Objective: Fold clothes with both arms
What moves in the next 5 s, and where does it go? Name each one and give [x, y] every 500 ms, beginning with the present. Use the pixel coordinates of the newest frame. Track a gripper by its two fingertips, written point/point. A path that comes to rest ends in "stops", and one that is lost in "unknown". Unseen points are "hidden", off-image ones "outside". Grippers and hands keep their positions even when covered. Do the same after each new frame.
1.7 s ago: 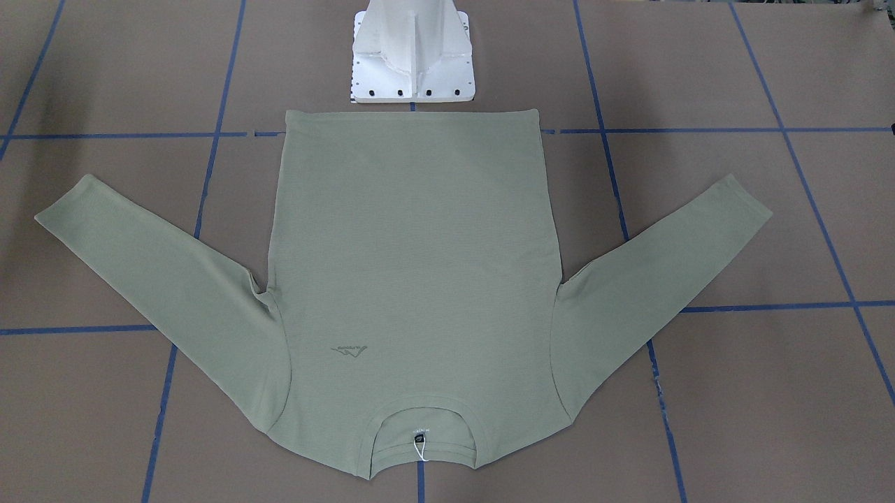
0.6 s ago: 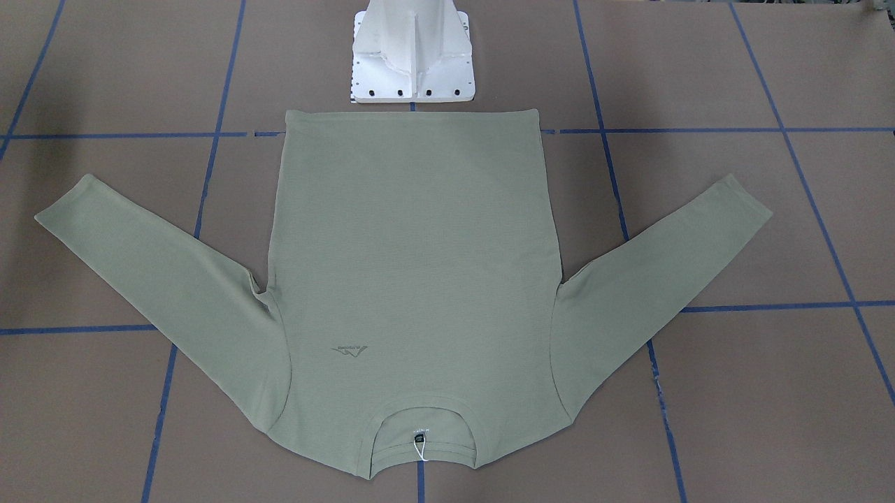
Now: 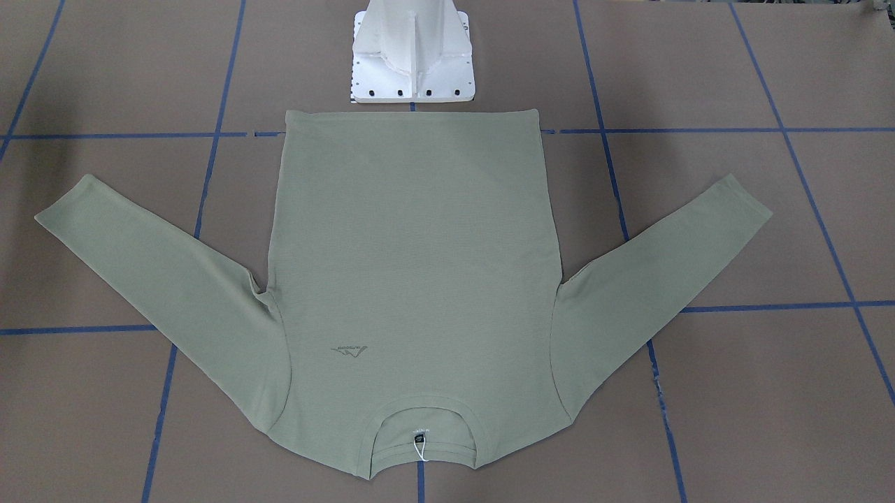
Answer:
robot's right gripper: outside outside [35, 214]/outside [61, 216]/[23, 225] [64, 216]/[30, 224] [67, 214]/[35, 222] [64, 216]/[42, 221] [58, 218]/[57, 219] [68, 214]/[67, 214] [105, 227]/[104, 227] [228, 250]/[226, 250]

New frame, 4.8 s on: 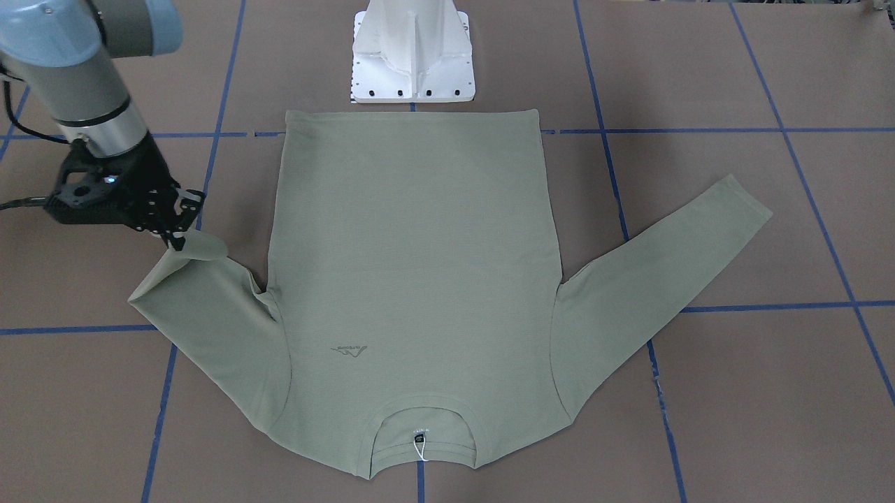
green long-sleeved shirt: [427, 292] [436, 292] [445, 292] stops
robot's left gripper: outside outside outside outside outside outside outside outside outside/[843, 174] [802, 182]/[755, 164] [763, 181]/[719, 163]
robot's right gripper: [178, 247]/[177, 247] [324, 260]/[322, 259] [466, 262]/[465, 262] [520, 251]/[519, 251] [535, 255]/[534, 255] [552, 272]/[525, 268] [569, 275]/[507, 267] [440, 309]/[372, 307] [181, 303]/[106, 320] [47, 268]/outside [38, 260]/outside

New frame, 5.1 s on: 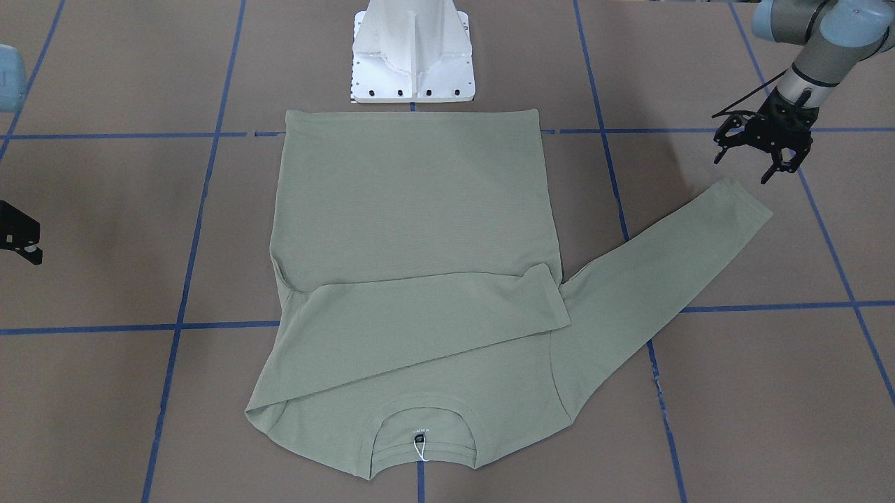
green long-sleeved shirt: [452, 291] [452, 291] [452, 291] [451, 291] [449, 292] [447, 293] [439, 293] [428, 293] [420, 293] stops
robot's left gripper: [759, 182]/[716, 163] [750, 185]/[719, 172] [743, 186]/[718, 175] [731, 183]/[723, 180] [716, 184]/[715, 183] [713, 230]/[713, 230] [647, 285]/[646, 285] [485, 283]/[484, 283] [364, 235]/[363, 235] [324, 215]/[323, 214] [340, 227]/[308, 197]
robot's right gripper: [38, 259]/outside [37, 252]/outside [37, 251]/outside [37, 251]/outside [37, 251]/outside [35, 249]/outside [33, 249]/outside [31, 249]/outside [25, 247]/outside [24, 246]/outside [34, 249]/outside

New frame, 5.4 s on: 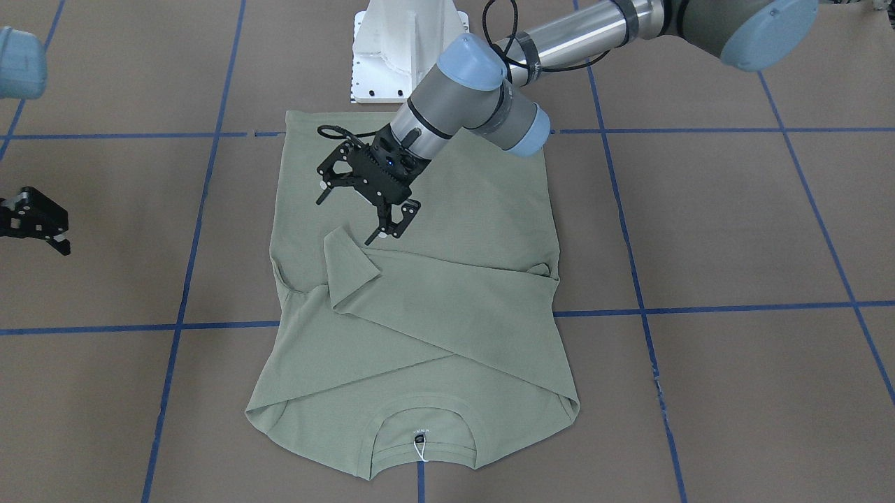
robot's left gripper: [407, 261]/[362, 229] [558, 293]/[507, 264] [670, 299]/[618, 264] [680, 298]/[629, 264] stops
robot's right gripper: [112, 255]/[41, 278] [250, 255]/[186, 269] [355, 264]/[300, 270] [395, 276]/[353, 279] [389, 277]/[355, 279] [381, 276]/[353, 277] [380, 274]/[358, 274] [366, 275]/[366, 275] [335, 261]/[335, 261] [288, 265]/[288, 265] [272, 280]/[272, 280]

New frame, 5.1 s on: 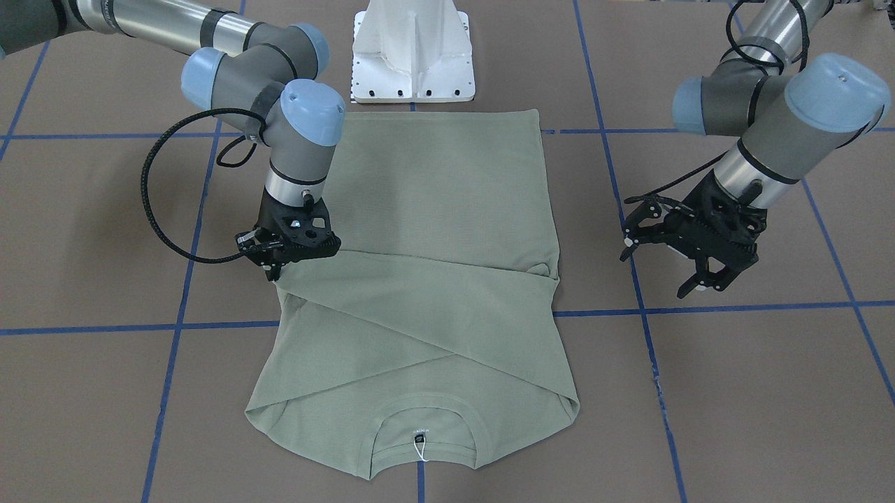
robot's left gripper: [676, 293]/[624, 259] [669, 287]/[616, 255] [638, 222]/[589, 198] [605, 147]/[566, 134] [553, 125]/[529, 124] [546, 119]/[523, 120] [540, 116]/[519, 116] [528, 117]/[526, 117] [522, 110]/[521, 110] stops
robot's right gripper: [275, 283]/[274, 283] [316, 269]/[276, 275] [324, 193]/[271, 196] [310, 130]/[268, 131] [301, 114]/[263, 112] [302, 113]/[264, 112] [302, 113]/[264, 112] [303, 114]/[265, 112] [302, 111]/[269, 105] [309, 119]/[283, 112] [309, 125]/[282, 116]

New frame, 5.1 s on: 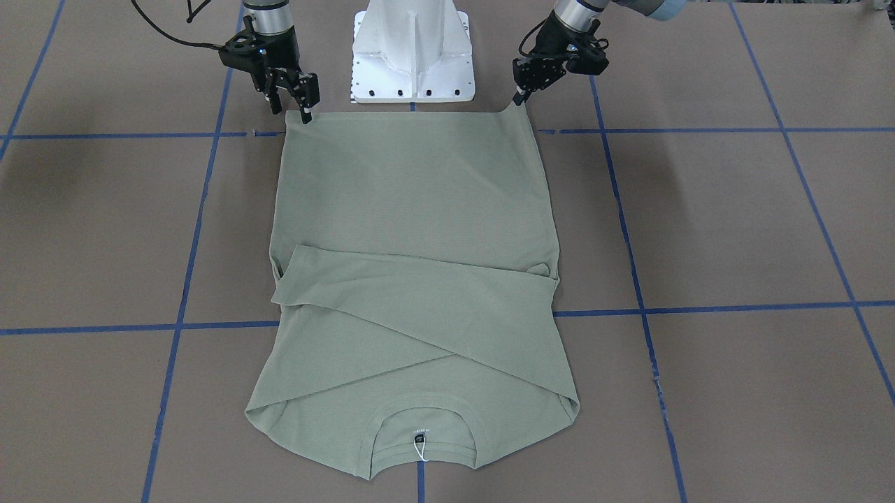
green long-sleeved shirt: [415, 291] [415, 291] [415, 291] [415, 277] [415, 258] [415, 252] [420, 278] [425, 297] stops
robot's left gripper: [517, 105]/[516, 105] [517, 106]/[516, 106] [517, 106]/[516, 106] [513, 86]/[512, 86] outside [527, 88]/[526, 87] [584, 203]/[583, 203] [593, 279]/[591, 279] [593, 332]/[592, 332] [592, 339]/[591, 339] [593, 333]/[566, 333]
robot's right gripper: [308, 124]/[280, 116] [305, 125]/[282, 118] [302, 124]/[296, 122] [291, 110]/[289, 109] [266, 54]/[264, 53] [273, 123]/[271, 122] [272, 216]/[270, 216] [282, 284]/[279, 283] [278, 348]/[276, 348] [263, 366]/[261, 365] [273, 368]/[250, 362]

